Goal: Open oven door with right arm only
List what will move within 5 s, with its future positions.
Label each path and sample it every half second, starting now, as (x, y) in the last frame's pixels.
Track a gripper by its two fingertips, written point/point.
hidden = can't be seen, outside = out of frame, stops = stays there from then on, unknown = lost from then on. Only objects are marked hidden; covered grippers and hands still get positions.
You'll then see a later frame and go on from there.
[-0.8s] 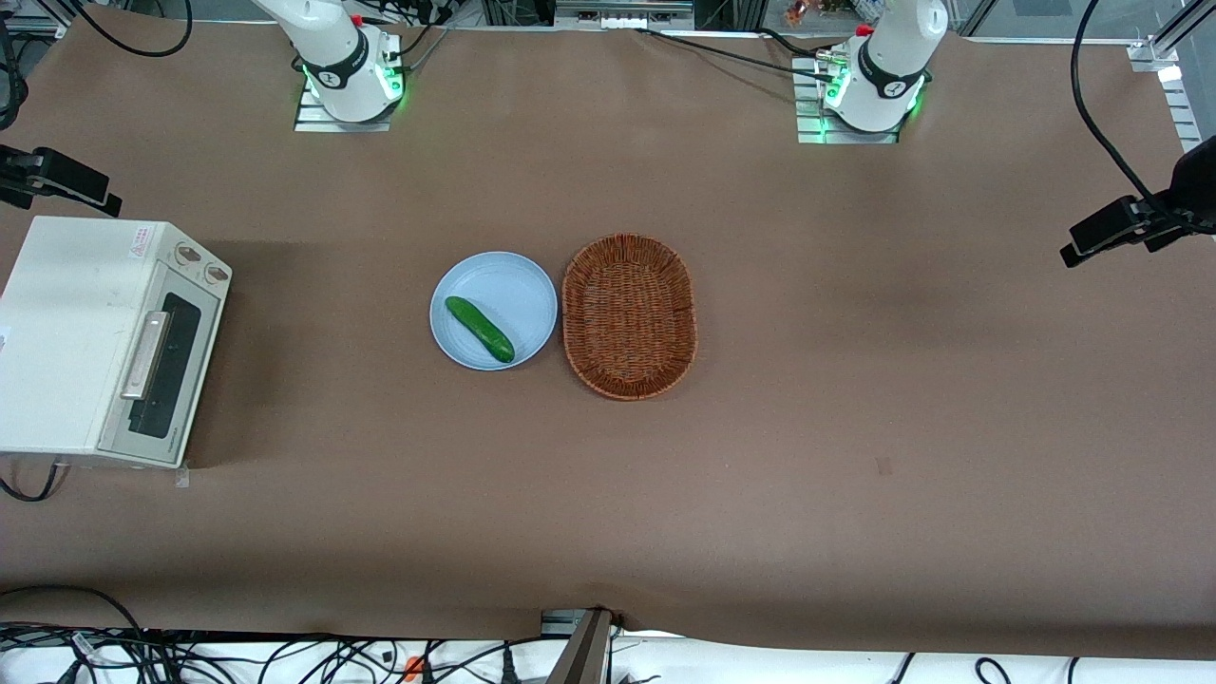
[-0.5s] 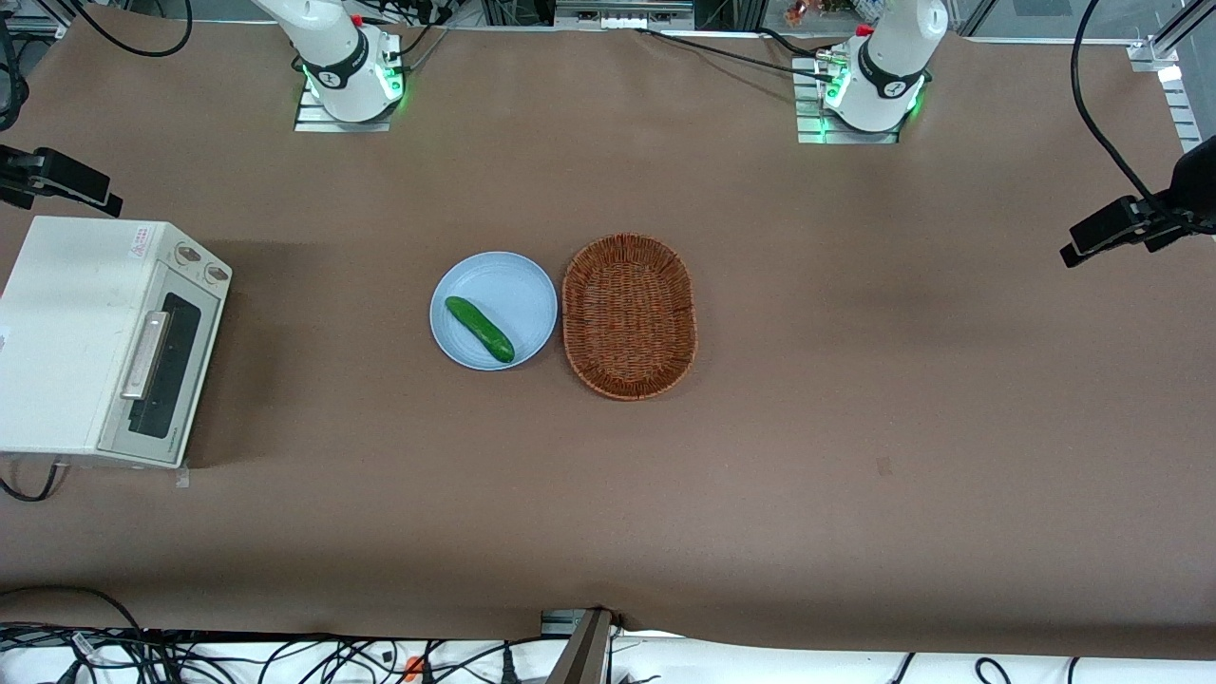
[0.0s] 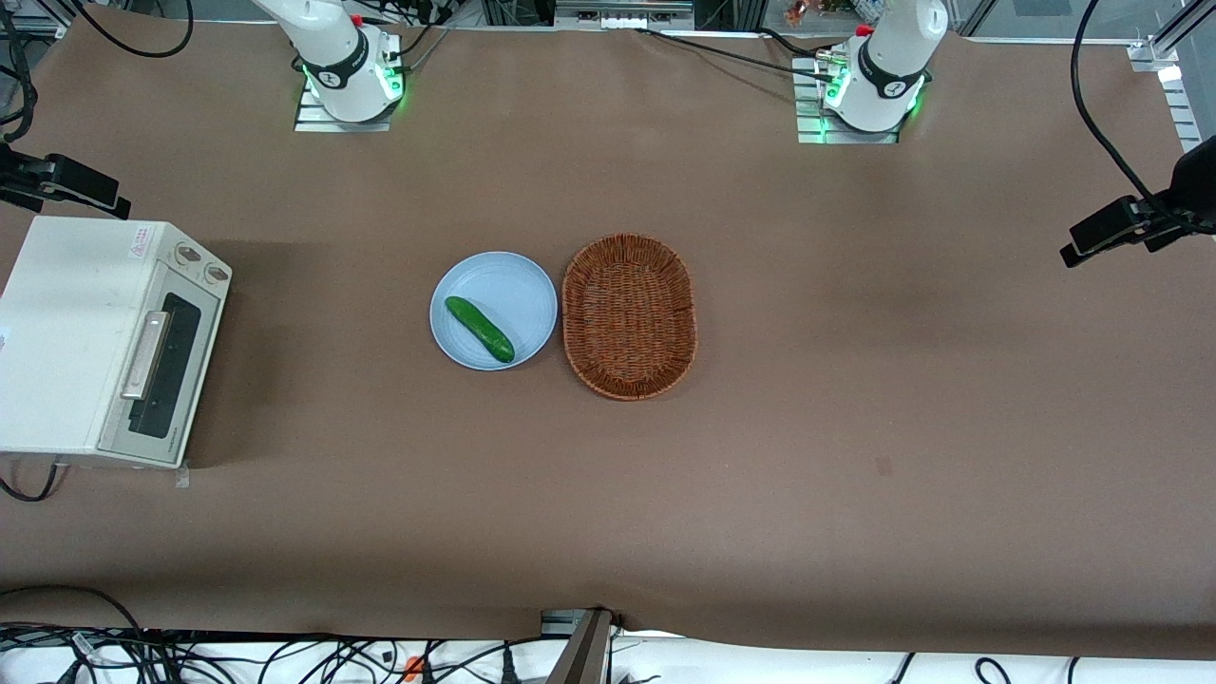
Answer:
gripper: (46, 206)/(123, 212) (53, 206)/(130, 211) (66, 205)/(142, 210) (149, 239)/(201, 240) (188, 273)/(189, 273) (188, 328)/(189, 328) (145, 344)/(146, 344) (132, 350)/(133, 350) (135, 350)/(136, 350) (140, 351)/(141, 351) (161, 353)/(162, 353)

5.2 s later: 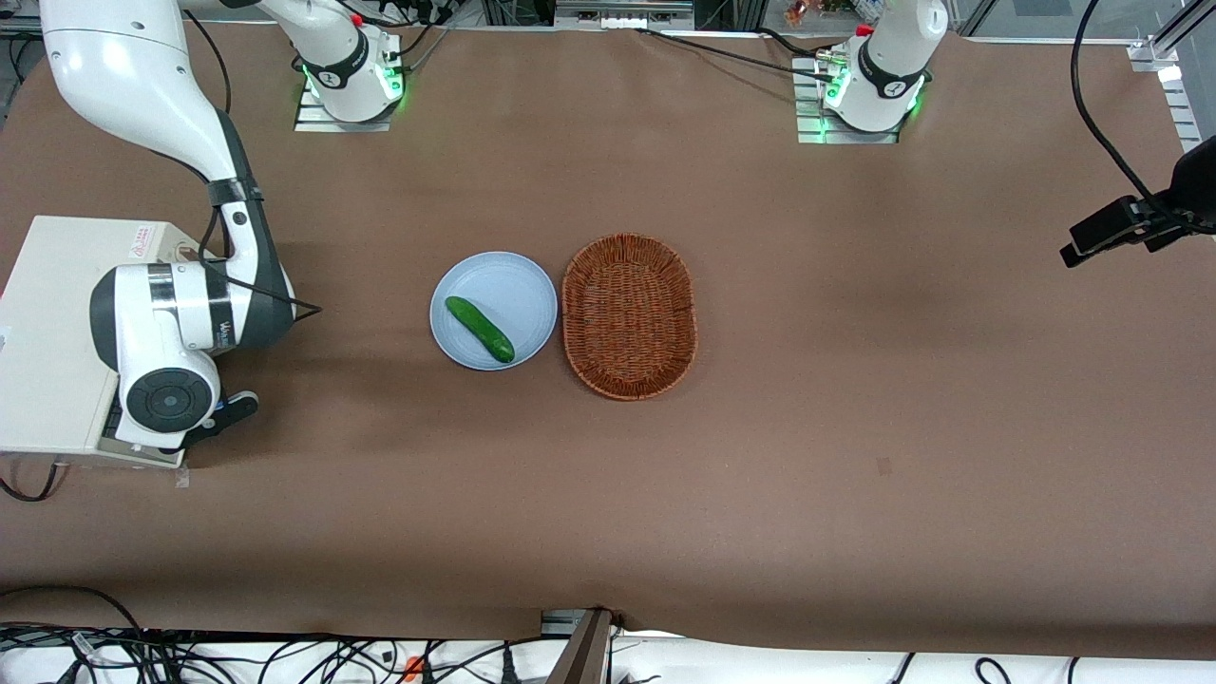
toaster oven door: (175, 365) (194, 365) (211, 368) (227, 372) (240, 378) stops
gripper: (176, 355)/(177, 355) (234, 364)/(234, 363) (275, 371)/(275, 371) (292, 371)/(293, 370) (300, 365)/(300, 365) (305, 338)/(305, 338) (307, 330)/(308, 330) (273, 332)/(274, 332) (204, 316)/(249, 311) (113, 249)/(182, 245) (69, 196)/(139, 196)

